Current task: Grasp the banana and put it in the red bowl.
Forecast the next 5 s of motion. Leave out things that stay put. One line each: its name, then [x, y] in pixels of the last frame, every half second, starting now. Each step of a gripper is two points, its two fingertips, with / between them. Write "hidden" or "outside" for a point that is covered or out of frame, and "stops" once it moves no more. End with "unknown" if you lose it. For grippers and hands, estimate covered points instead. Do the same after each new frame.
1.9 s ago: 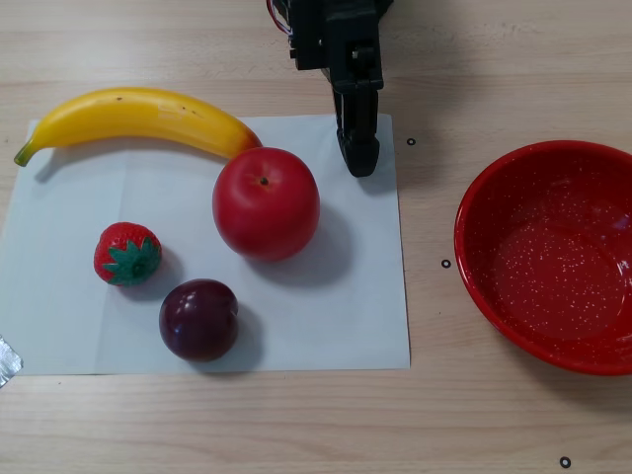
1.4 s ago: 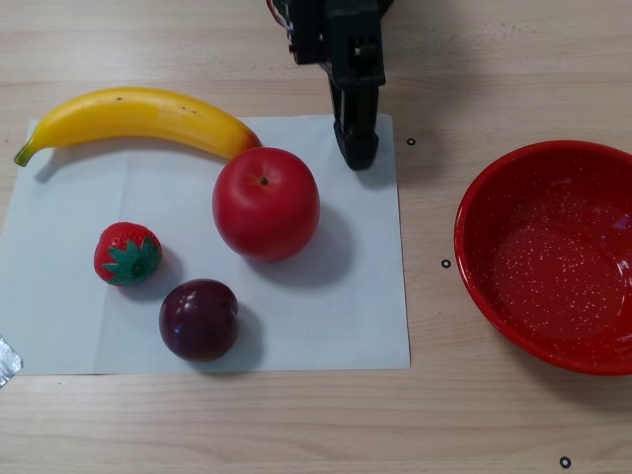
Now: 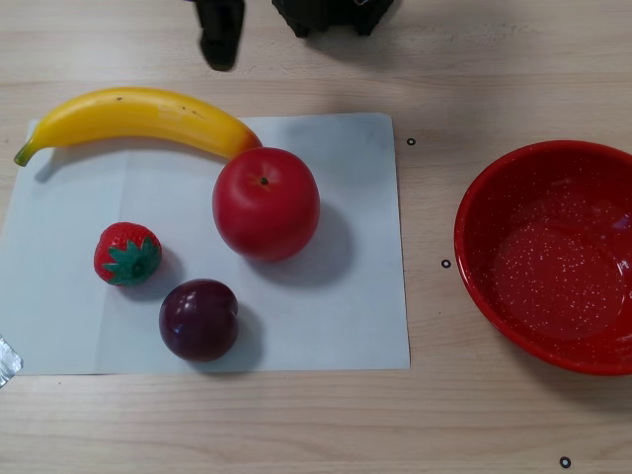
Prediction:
yellow banana: [139, 118] [139, 118] [139, 118] [139, 118] [139, 118] [139, 118] [139, 118] [139, 115] [137, 108] [153, 118] [168, 128]
black gripper: [217, 63]/[222, 68] [176, 65]/[175, 68] [146, 62]/[136, 75] [148, 38]/[130, 103] [152, 49]/[126, 140] [155, 64]/[132, 146] [157, 80]/[138, 152] [155, 86]/[140, 150] [147, 78]/[134, 136] [162, 91]/[156, 151] [178, 105]/[177, 165]

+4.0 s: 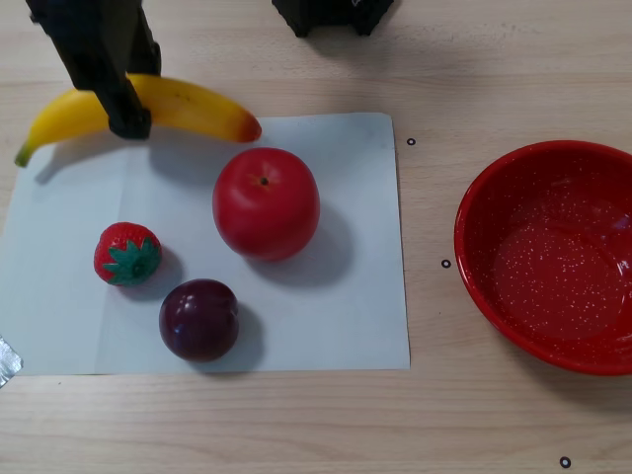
yellow banana: [137, 108] [153, 118] [168, 128] [353, 138] [479, 158] [545, 193] [611, 229] [584, 227] stops
black gripper: [147, 78]/[134, 136] [162, 91]/[156, 151] [178, 105]/[177, 165] [332, 110]/[372, 169] [435, 117]/[500, 175] [487, 126]/[556, 179] [539, 136]/[611, 184] [561, 136]/[588, 154] [518, 107]/[549, 118] [400, 85]/[411, 91] [370, 109]/[376, 115]

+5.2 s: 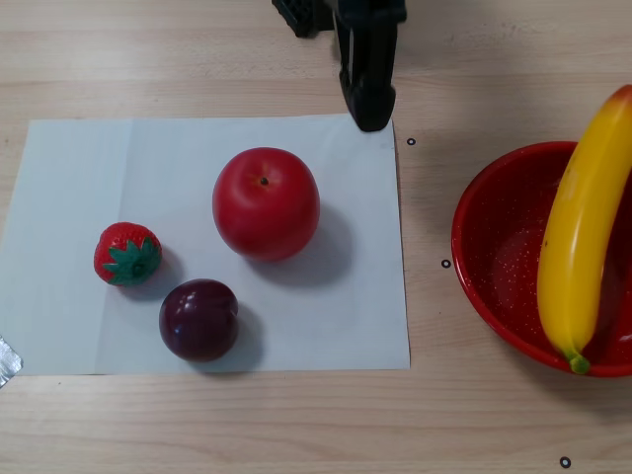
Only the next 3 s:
black gripper: [366, 123]/[372, 129] [365, 144]/[370, 150] [363, 164]/[369, 170] [362, 173]/[367, 180] [360, 168]/[365, 175] stops

